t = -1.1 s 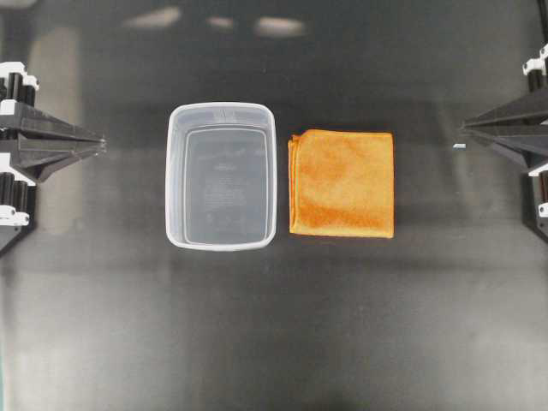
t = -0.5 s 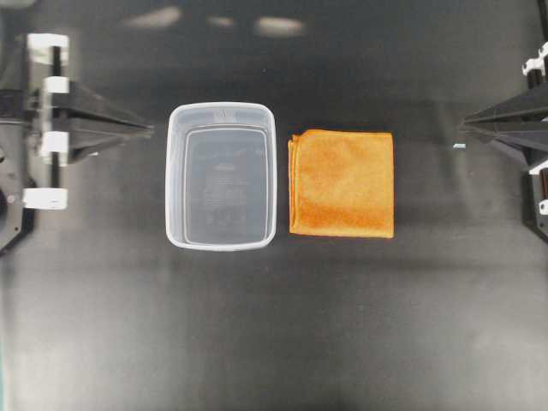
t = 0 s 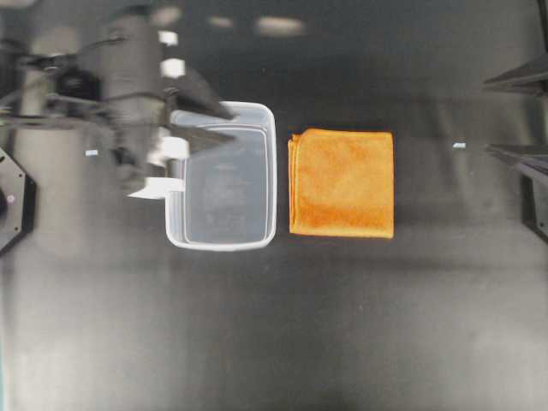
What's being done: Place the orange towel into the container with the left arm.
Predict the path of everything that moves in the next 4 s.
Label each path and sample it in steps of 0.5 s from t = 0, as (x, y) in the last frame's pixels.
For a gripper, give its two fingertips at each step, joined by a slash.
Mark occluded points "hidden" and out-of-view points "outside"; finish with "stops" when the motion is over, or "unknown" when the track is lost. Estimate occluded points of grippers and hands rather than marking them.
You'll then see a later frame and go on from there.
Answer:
orange towel: (342, 183) (342, 183) (343, 184) (344, 185) (337, 177) (322, 161) (264, 154) (228, 163) (223, 175)
left gripper: (235, 116)/(236, 139) (342, 116)/(332, 166) (361, 138)/(352, 178) (357, 166)/(353, 187) (336, 166)/(333, 177) (303, 148)/(301, 156) (244, 142)/(242, 149) (221, 130)/(214, 164) (228, 118)/(214, 182)
right gripper: (483, 85)/(485, 148) (500, 93)/(507, 154) (509, 94)/(518, 154) (517, 92)/(527, 152) (521, 91)/(532, 151) stops

